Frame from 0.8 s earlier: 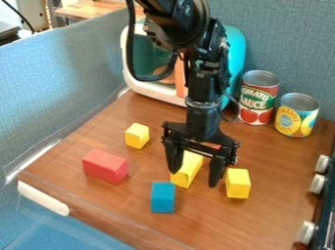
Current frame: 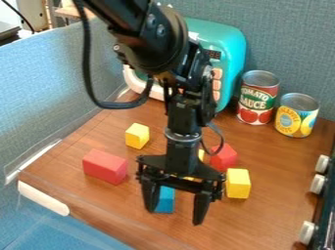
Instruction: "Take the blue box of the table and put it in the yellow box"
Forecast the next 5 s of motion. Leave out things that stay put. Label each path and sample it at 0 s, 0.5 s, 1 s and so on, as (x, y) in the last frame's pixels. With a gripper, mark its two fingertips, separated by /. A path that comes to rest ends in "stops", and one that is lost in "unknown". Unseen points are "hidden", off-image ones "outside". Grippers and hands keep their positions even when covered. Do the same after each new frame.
blue cube: (163, 197) (163, 197) (163, 197) (162, 197) (171, 188) (189, 167) (189, 147) (184, 149) (188, 151) (189, 153) (190, 153)
black robot gripper: (150, 211)/(197, 224) (138, 207)/(183, 216) (137, 204)/(177, 208) (148, 201)/(180, 202) (158, 188)/(186, 191) (174, 164)/(207, 170) (175, 146)/(205, 152) (171, 148)/(199, 153) (176, 149)/(202, 156) (176, 143)/(205, 150) (174, 132)/(208, 138)

